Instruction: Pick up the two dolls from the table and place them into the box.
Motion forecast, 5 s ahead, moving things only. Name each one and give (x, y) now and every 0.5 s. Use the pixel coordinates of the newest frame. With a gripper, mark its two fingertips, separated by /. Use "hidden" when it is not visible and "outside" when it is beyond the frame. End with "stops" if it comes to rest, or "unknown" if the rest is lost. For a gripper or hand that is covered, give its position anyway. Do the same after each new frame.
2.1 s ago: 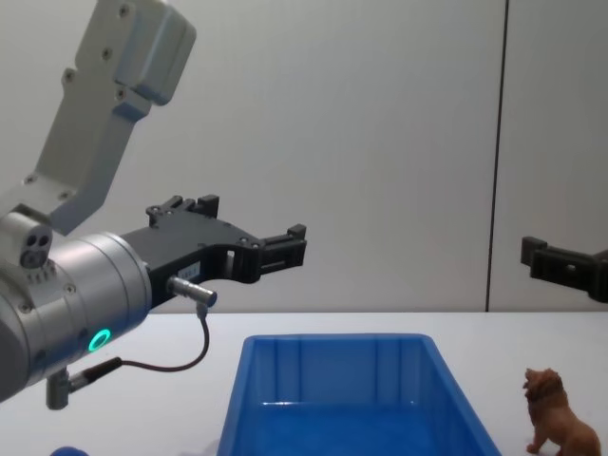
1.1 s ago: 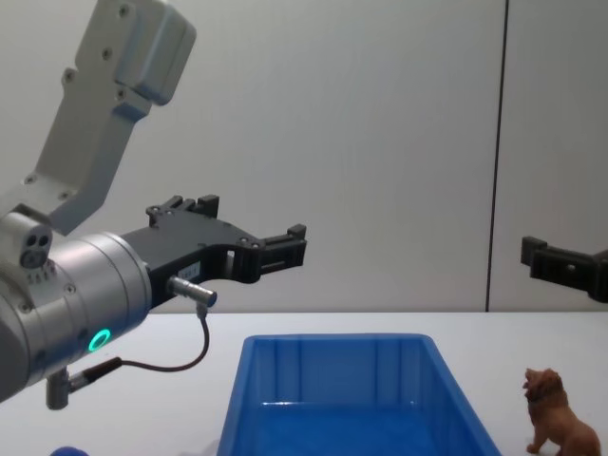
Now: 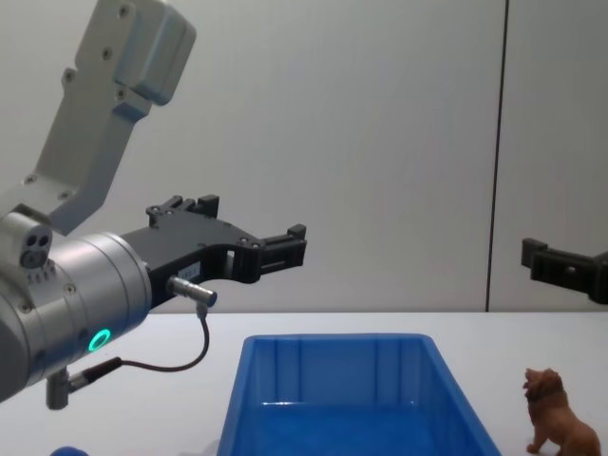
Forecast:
pink toy pig: hidden hidden hidden hidden hidden hidden hidden (566, 294) (491, 309) (355, 422) (318, 440)
right gripper: (530, 252)/(606, 241) (553, 290)/(606, 279) (606, 334)/(606, 323) outside outside outside outside (557, 303)/(596, 295) (492, 294)/(534, 289) (389, 312)/(440, 307) (362, 331)/(435, 323)

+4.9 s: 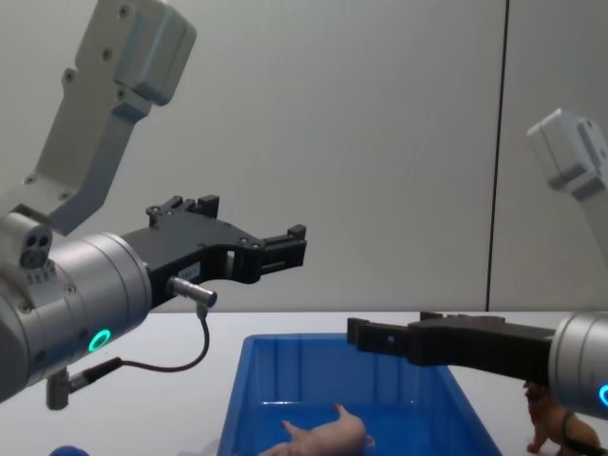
pink toy pig: (318, 440) (318, 440) (318, 440) (318, 440) (318, 440) (318, 440) (318, 440) (318, 440) (314, 442) (307, 445) (307, 445)
brown toy lion: (562, 422) (562, 422) (562, 422) (562, 422) (562, 422) (543, 390) (518, 351) (471, 314) (405, 355) (379, 447) (378, 447)
right gripper: (354, 331)/(427, 323) (405, 336)/(481, 325) (477, 344)/(559, 327) (530, 402)/(601, 382) (558, 448)/(606, 430) (544, 415)/(584, 401) (520, 364)/(554, 353) (474, 320)/(503, 310) (408, 307)/(448, 294) (406, 319)/(472, 303) (469, 326)/(551, 308)

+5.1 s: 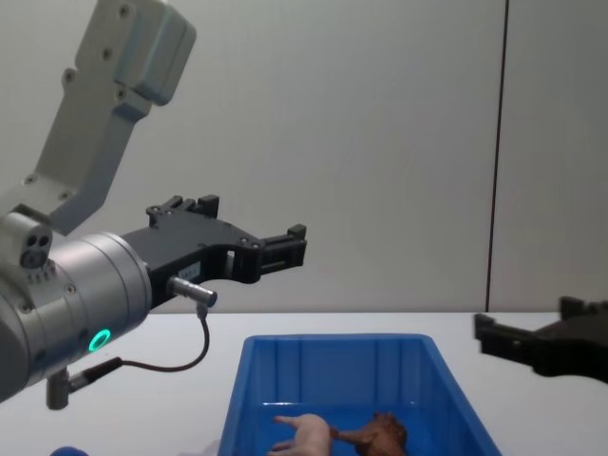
round blue toy: (69, 454) (69, 454) (69, 454) (69, 454) hidden hidden (69, 454) (94, 415) (125, 363) (200, 294) (266, 380)
left gripper: (211, 206)/(298, 237) (208, 207)/(295, 238) (166, 230)/(257, 257) (107, 301)/(199, 326) (64, 360)/(154, 383) (34, 412)/(118, 434) (49, 447)/(101, 454) (75, 407)/(116, 411) (102, 349)/(138, 354) (177, 277)/(211, 283) (272, 234)/(316, 247)
right gripper: (482, 327)/(567, 309) (526, 323)/(606, 306) (540, 321)/(606, 305) (543, 320)/(606, 304) stops

